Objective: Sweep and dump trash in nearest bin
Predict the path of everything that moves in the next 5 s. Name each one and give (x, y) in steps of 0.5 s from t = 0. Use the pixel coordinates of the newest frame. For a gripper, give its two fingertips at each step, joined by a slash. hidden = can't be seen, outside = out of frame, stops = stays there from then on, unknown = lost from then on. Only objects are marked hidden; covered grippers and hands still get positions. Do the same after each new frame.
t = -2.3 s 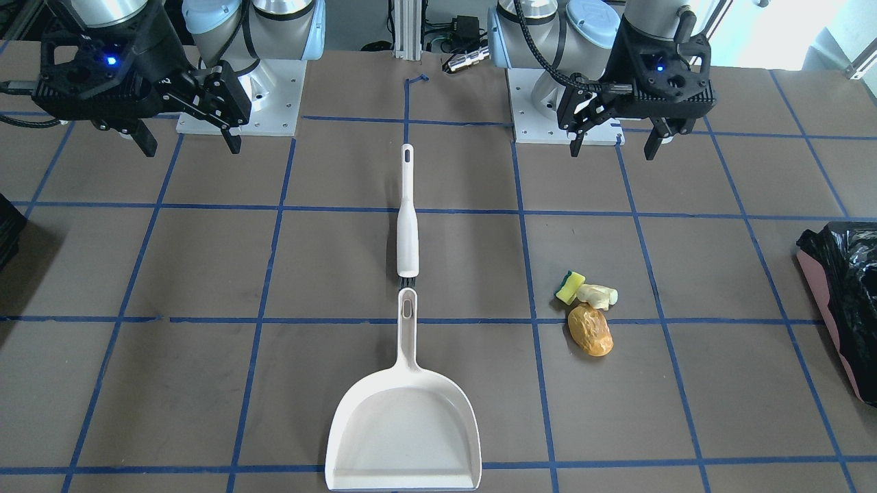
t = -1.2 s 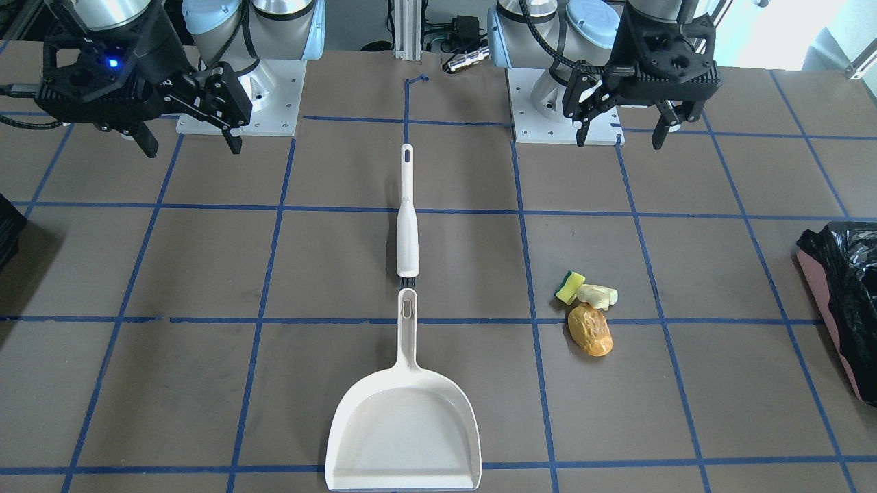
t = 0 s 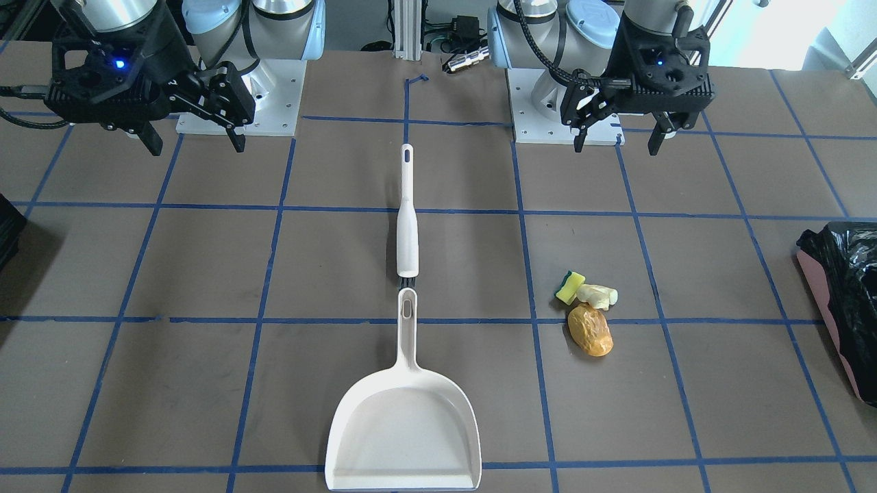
robot's left gripper: (647, 155)/(578, 154) (647, 156)/(579, 154) (648, 156)/(579, 154) (648, 158)/(579, 156) (644, 190)/(576, 188) (640, 231)/(572, 229) (615, 283)/(549, 281) (548, 335)/(485, 335) (486, 378)/(424, 380) (439, 365)/(382, 365) (436, 337)/(383, 335)
robot's right gripper: (238, 147)/(161, 150) (239, 145)/(162, 148) (240, 146)/(164, 149) (241, 145)/(165, 148) (301, 155)/(235, 160) (397, 172)/(347, 177) (423, 175)/(378, 178) (419, 176)/(386, 176) (417, 176)/(392, 177) (412, 176)/(399, 177) (410, 171)/(397, 171)

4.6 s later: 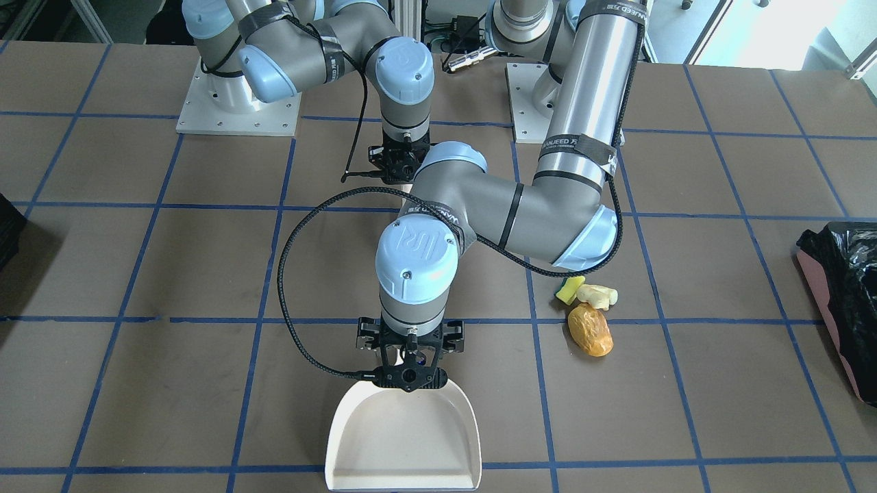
white hand brush: (407, 220) (395, 216) (383, 212) (376, 208) (374, 205) (375, 205) (382, 207) (405, 212) (443, 220) (481, 228) (492, 232)
white dustpan: (404, 418) (404, 418) (404, 418) (401, 417) (400, 416) (435, 413) (485, 402) (553, 377) (622, 340) (692, 302) (698, 297)
robot's left gripper: (438, 362)/(380, 361) (436, 336)/(384, 334) (430, 334)/(389, 332) (416, 332)/(389, 331) (414, 330)/(395, 328) (447, 329)/(428, 324) (550, 328)/(530, 318) (633, 316)/(616, 300) (723, 304)/(711, 285) (799, 290)/(790, 271) (800, 285)/(792, 269)
robot's right gripper: (411, 176)/(399, 177) (410, 170)/(397, 170) (408, 165)/(396, 162) (408, 166)/(397, 161) (409, 167)/(399, 161) (410, 167)/(399, 162) (413, 168)/(402, 162) (437, 174)/(426, 168) (469, 178)/(459, 171) (515, 191)/(504, 184) (528, 195)/(517, 188)

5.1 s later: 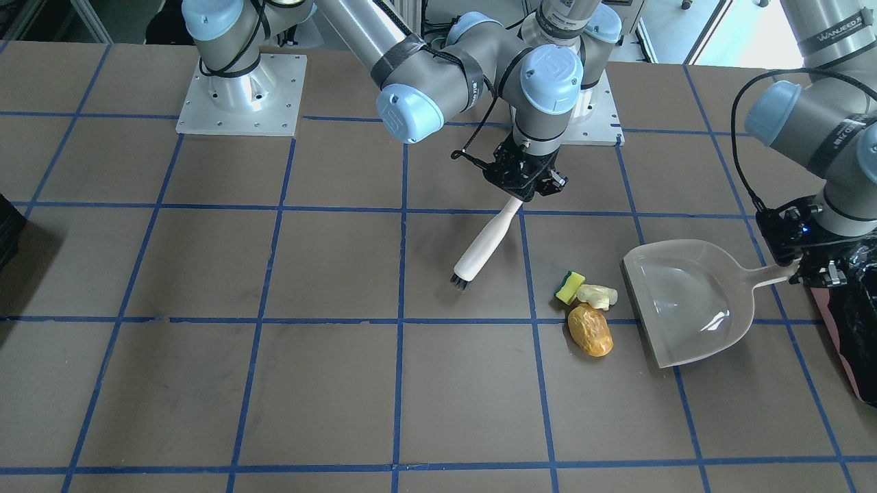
white hand brush: (493, 233) (521, 239) (548, 245) (576, 252) (581, 253) (585, 254) (585, 261) (571, 293) (569, 314) (600, 304) (617, 292)
white dustpan: (697, 297) (689, 294) (680, 291) (672, 288) (671, 288) (671, 288) (671, 288) (671, 293) (673, 298) (678, 304) (680, 308)
yellow-green sponge: (570, 286) (578, 287) (586, 288) (594, 289) (611, 284) (628, 278) (641, 275) (641, 278) (643, 282) stops
pale curved food scrap: (598, 296) (604, 298) (610, 299) (616, 301) (633, 305) (650, 308) (663, 311) (662, 314) (666, 316) (681, 316) (687, 309)
golden-brown bread roll: (591, 330) (591, 331) (592, 333) (593, 334) (595, 337) (597, 340) (599, 342) (599, 342) (608, 340) (642, 333) (660, 318)
robot's left gripper: (798, 284)/(789, 267) (771, 276)/(762, 261) (760, 278)/(753, 262) (765, 280)/(759, 264) (766, 279)/(759, 263) (764, 281)/(757, 265) (762, 284)/(755, 268) (761, 291)/(754, 275) (763, 295)/(756, 279) (773, 303)/(765, 287) (772, 306)/(765, 290)
robot's right gripper: (529, 195)/(518, 188) (558, 195)/(546, 189) (581, 201)/(569, 196) (586, 203)/(573, 201) (595, 207)/(582, 210) (577, 207)/(565, 212) (578, 194)/(564, 194) (574, 226)/(560, 221) (587, 267)/(574, 262) (580, 256)/(567, 259) (587, 241)/(576, 248)

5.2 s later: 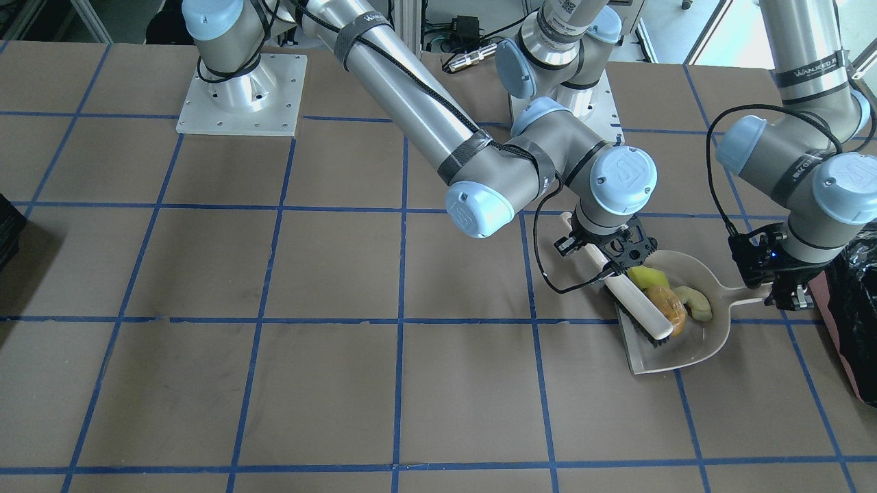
white hand brush: (622, 286) (566, 269) (564, 276) (569, 286) (590, 290) (636, 285) (603, 271) (545, 255) (488, 238) (448, 235) (411, 231)
white dustpan: (680, 308) (680, 308) (680, 308) (680, 308) (680, 308) (680, 309) (682, 311) (684, 312) (687, 314) (728, 308) (771, 303)
yellow-green sponge: (648, 279) (643, 278) (643, 278) (643, 278) (647, 276) (657, 272) (659, 273) (658, 275) (658, 277) (692, 268) (728, 261)
pale curved food scrap: (688, 303) (683, 304) (681, 304) (680, 304) (680, 302) (682, 296) (684, 296) (685, 297) (687, 299) (726, 291) (762, 283)
golden-brown bread roll: (665, 310) (645, 313) (635, 316) (626, 319) (639, 323) (682, 327) (693, 330) (694, 331) (695, 333) (740, 327) (782, 322)
robot's left gripper: (772, 306)/(765, 290) (772, 306)/(765, 290) (773, 306)/(766, 290) (772, 306)/(764, 290) (771, 307)/(763, 291) (771, 307)/(763, 291) (771, 307)/(763, 291) (771, 307)/(764, 291) (783, 309)/(775, 293) (816, 306)/(806, 289) outside/(869, 274)
robot's right gripper: (583, 234)/(572, 240) (555, 212)/(542, 215) (519, 210)/(505, 210) (550, 230)/(537, 229) (614, 241)/(601, 240) (620, 236)/(608, 240) (606, 233)/(594, 238) (567, 209)/(553, 211) (490, 183)/(477, 183) (436, 185)/(423, 185) (415, 184)/(403, 184)

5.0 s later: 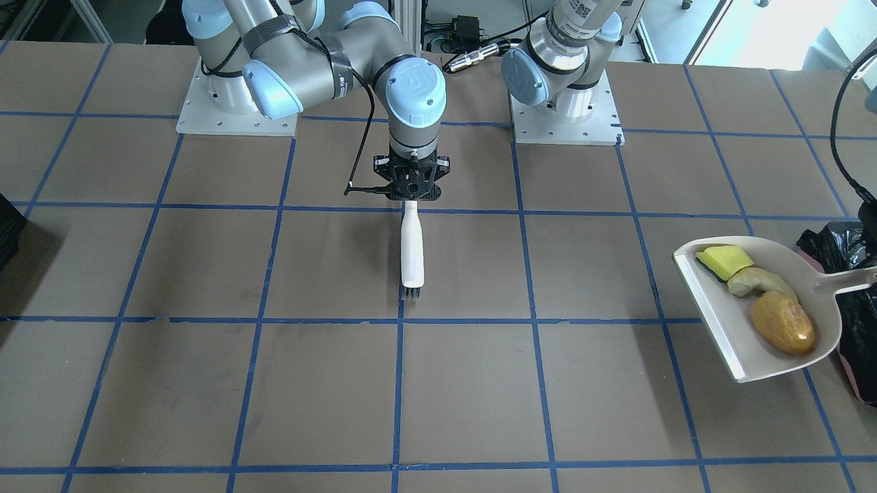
white dustpan: (767, 303) (824, 303) (876, 306) hidden hidden hidden hidden hidden hidden hidden hidden
yellow-green sponge: (724, 260) (797, 267) (865, 274) hidden hidden hidden hidden hidden hidden hidden hidden
robot's left gripper: outside/(864, 275) outside outside outside outside outside outside outside outside outside outside
robot's right gripper: (416, 185)/(403, 185) (410, 179)/(398, 179) (412, 183)/(393, 182) (430, 186)/(388, 184) (444, 167)/(389, 164) (375, 160)/(311, 160) (300, 124)/(232, 122) (259, 134)/(182, 128) (230, 165)/(148, 155) (250, 164)/(172, 159) (252, 156)/(176, 150)

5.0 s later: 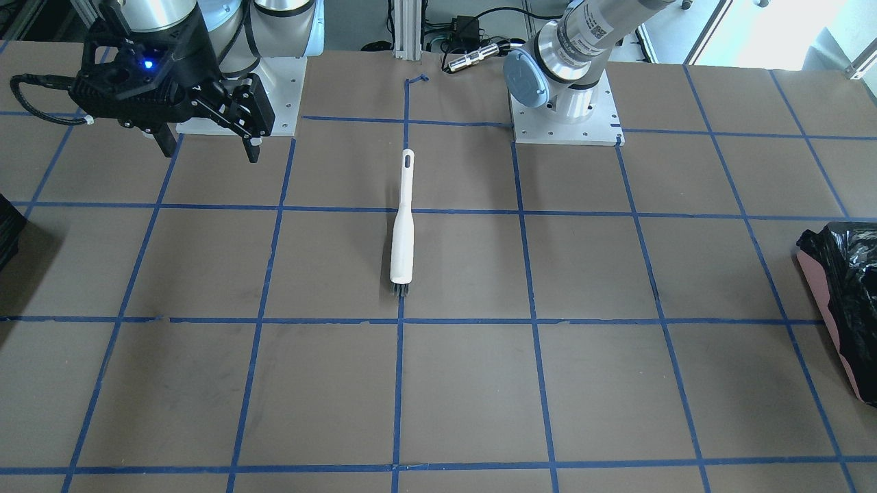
white dustpan: hidden (874, 492) (815, 484) (720, 471) (618, 457) (480, 444) (453, 443) (426, 441) (405, 438) (392, 433) (391, 430)
robot's left gripper: outside outside (861, 388)/(829, 377) (726, 365)/(699, 358) (614, 350)/(589, 345) (507, 344)/(486, 340) (455, 343)/(435, 340) (436, 342)/(416, 340) (423, 344)/(403, 343) (411, 339)/(391, 337) (412, 337)/(393, 335)

